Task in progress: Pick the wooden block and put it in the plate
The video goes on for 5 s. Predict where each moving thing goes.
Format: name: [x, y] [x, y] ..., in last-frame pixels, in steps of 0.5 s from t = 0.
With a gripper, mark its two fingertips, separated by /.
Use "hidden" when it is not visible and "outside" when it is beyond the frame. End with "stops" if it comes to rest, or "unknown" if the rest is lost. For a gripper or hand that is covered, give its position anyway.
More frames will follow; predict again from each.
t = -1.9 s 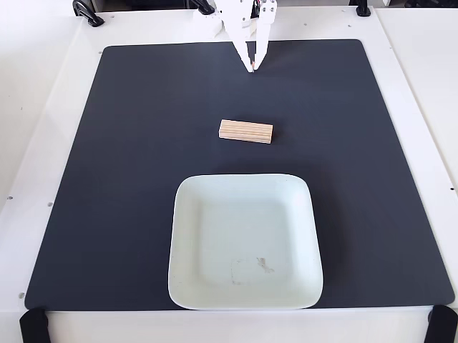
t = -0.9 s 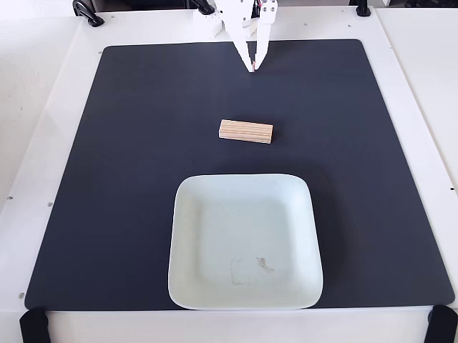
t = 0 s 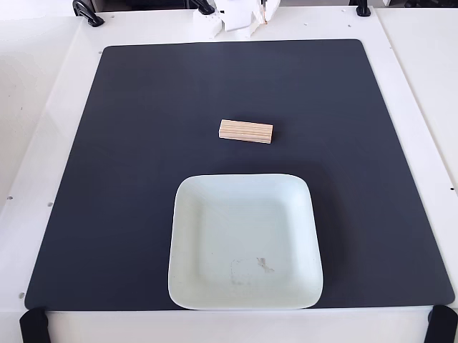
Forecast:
wooden block: [245, 131] [245, 131] [245, 131] [245, 131] [245, 131] [245, 131] [245, 131] [246, 134] [251, 153] [258, 175] [265, 198]
white robot gripper: [263, 23]/[268, 21] [280, 77]/[281, 79] [258, 96]/[258, 101] [254, 106]/[254, 123] [252, 116]/[252, 142] [252, 121]/[252, 149] [253, 124]/[253, 152] [253, 127]/[253, 148] [253, 147]/[263, 162] [253, 171]/[276, 181] [253, 194]/[289, 200]

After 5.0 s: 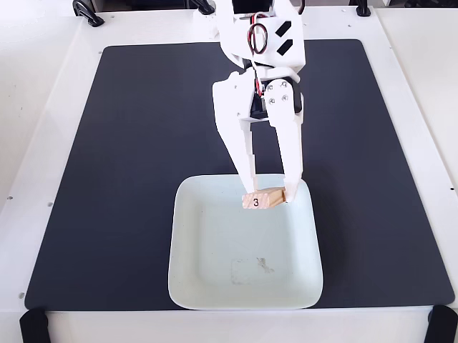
wooden block: [265, 198] [235, 201] [224, 217] [231, 243] [225, 252] stops
white robot gripper: [253, 194]/[289, 200] [226, 197]/[260, 204] [210, 201]/[251, 206] [208, 205]/[267, 205] [208, 205]/[268, 206] [213, 205]/[218, 202] [235, 153]/[240, 150] [257, 101]/[262, 97] [270, 67]/[276, 64] [257, 74]/[262, 71] [246, 72]/[250, 70]

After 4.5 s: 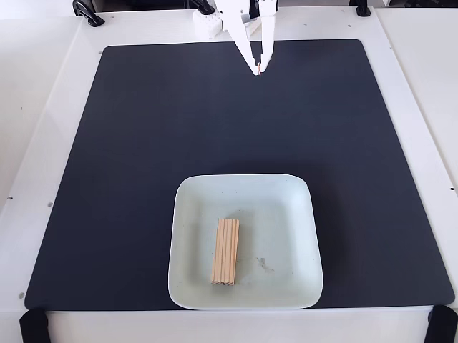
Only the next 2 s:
white robot gripper: [257, 74]/[262, 71] [246, 72]/[250, 70] stops

